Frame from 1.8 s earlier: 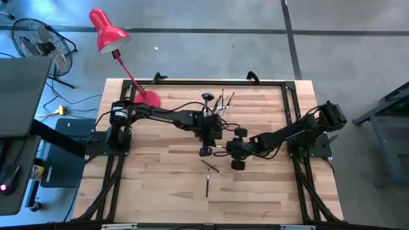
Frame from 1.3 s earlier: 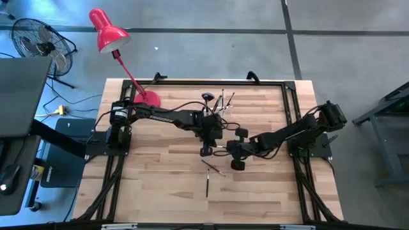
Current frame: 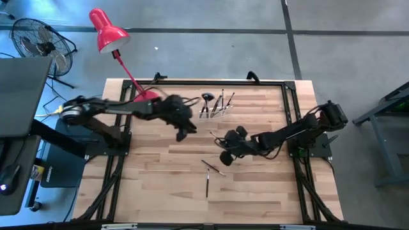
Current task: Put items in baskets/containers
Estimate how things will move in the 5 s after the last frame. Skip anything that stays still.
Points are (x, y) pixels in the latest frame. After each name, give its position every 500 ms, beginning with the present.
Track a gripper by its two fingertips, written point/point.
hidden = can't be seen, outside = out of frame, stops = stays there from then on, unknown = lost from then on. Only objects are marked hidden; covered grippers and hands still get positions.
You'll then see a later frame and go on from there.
thin makeup brush: (220, 140) (230, 117) (229, 91) (220, 95) (221, 93) (221, 103) stops
robot's left gripper: (197, 129)/(197, 132) (189, 127)/(189, 130) (190, 114)/(191, 118) (190, 115)/(191, 118) (190, 114)/(191, 117) (190, 115)/(191, 118) (190, 116)/(191, 119) (191, 120)/(192, 124) (194, 138)/(194, 142) (204, 150)/(203, 154) (207, 159)/(206, 163)
robot's right gripper: (220, 143)/(220, 143) (228, 117)/(228, 117) (226, 93)/(226, 93) (216, 94)/(216, 94) (217, 93)/(217, 93) (216, 95)/(216, 93) (217, 91)/(218, 88) (225, 106)/(225, 106) (236, 137)/(236, 137) (244, 158)/(244, 158) (244, 168)/(244, 168)

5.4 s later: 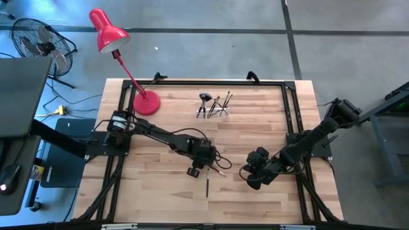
thin makeup brush: (213, 168) (214, 163) (215, 162) (216, 163) (218, 163) (220, 161) (220, 159) (219, 158) (219, 158) (218, 158) (215, 155)
robot's left gripper: (206, 161)/(204, 165) (205, 164)/(205, 164) (207, 164)/(207, 165) (208, 164)/(208, 165) (210, 161)/(210, 165) (214, 156)/(214, 161) (214, 153)/(214, 158) (214, 154)/(214, 159) (214, 155)/(214, 159) stops
robot's right gripper: (244, 169)/(244, 169) (240, 161)/(240, 161) (231, 166)/(232, 160) (232, 164)/(232, 161) (232, 160)/(232, 160) (232, 158)/(232, 158) (231, 158)/(231, 158) (228, 157)/(228, 157) stops

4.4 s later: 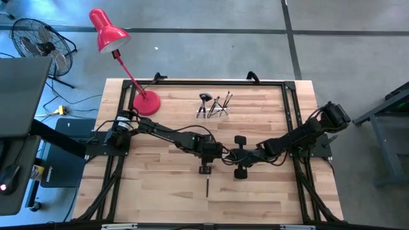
thin makeup brush: (219, 158) (216, 156) (213, 148) (212, 119) (210, 91) (204, 94) (202, 99) (203, 105) stops
robot's left gripper: (213, 158)/(213, 158) (213, 158)/(213, 158) (209, 151)/(209, 151) (214, 114)/(215, 115) (212, 93)/(212, 93) (211, 95)/(211, 95) (201, 98)/(202, 98) (202, 100)/(202, 101) (201, 100)/(203, 102) (207, 97)/(208, 100) (203, 127)/(205, 129)
robot's right gripper: (226, 158)/(226, 158) (226, 159)/(226, 158) (237, 155)/(238, 151) (243, 150)/(243, 150) (243, 146)/(243, 146) stops

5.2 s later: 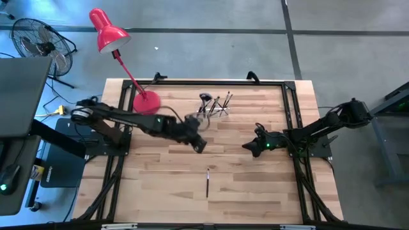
black and silver makeup brush: (208, 183) (208, 183) (208, 183) (208, 183) (208, 183) (208, 183) (208, 183) (205, 182) (193, 178) (186, 173) (186, 172)
robot's left gripper: (202, 138)/(204, 139) (196, 157)/(199, 159) (193, 170)/(196, 171) (205, 180)/(208, 181) (209, 182)/(213, 183) (211, 178)/(214, 180) (210, 178)/(215, 179) (205, 179)/(213, 182) (205, 186)/(209, 188) (203, 171)/(205, 173) (189, 172)/(195, 175)

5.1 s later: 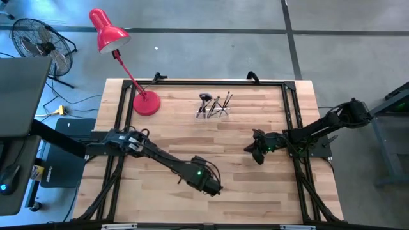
black and silver makeup brush: (186, 172) (186, 171) hidden hidden hidden hidden (199, 165) (208, 162) (212, 160) (209, 162) (207, 164)
robot's left gripper: (188, 172)/(194, 176) (185, 172)/(192, 177) (177, 168)/(184, 173) (181, 170)/(188, 175) (188, 175)/(189, 176) (191, 172)/(191, 172) (200, 168)/(201, 168) (208, 163)/(208, 163) (208, 162)/(208, 162) (206, 164)/(206, 164) (199, 168)/(199, 168)
robot's right gripper: (244, 150)/(244, 150) (242, 146)/(242, 146) (241, 143)/(241, 143) (240, 142)/(240, 142) (240, 142)/(240, 142) (240, 144)/(240, 144) (239, 150)/(239, 148) (233, 163)/(233, 158) (225, 158)/(224, 153) (221, 158)/(220, 153) (216, 160)/(214, 155)

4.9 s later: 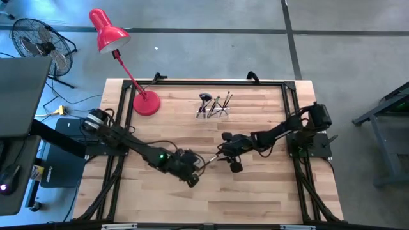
black and silver makeup brush: (207, 164) (207, 164) (206, 161) (206, 160) (206, 160) (205, 159) (204, 158) (204, 157) (204, 157) (204, 157) (203, 153)
robot's left gripper: (199, 168)/(199, 168) (201, 169)/(201, 169) (204, 170)/(204, 170) (204, 170)/(204, 170) (201, 164)/(201, 164) (204, 161)/(205, 164) (199, 155)/(200, 161) (198, 156)/(200, 162) (198, 160)/(198, 161) (198, 159)/(199, 160) (200, 154)/(200, 155)
robot's right gripper: (218, 160)/(216, 155) (217, 160)/(216, 155) (220, 159)/(220, 158) (218, 159)/(218, 159) (217, 158)/(217, 158) (216, 158)/(216, 157) (215, 157)/(215, 157) (215, 156)/(215, 156) (215, 156)/(215, 156) (215, 156)/(214, 155) (221, 146)/(222, 140)

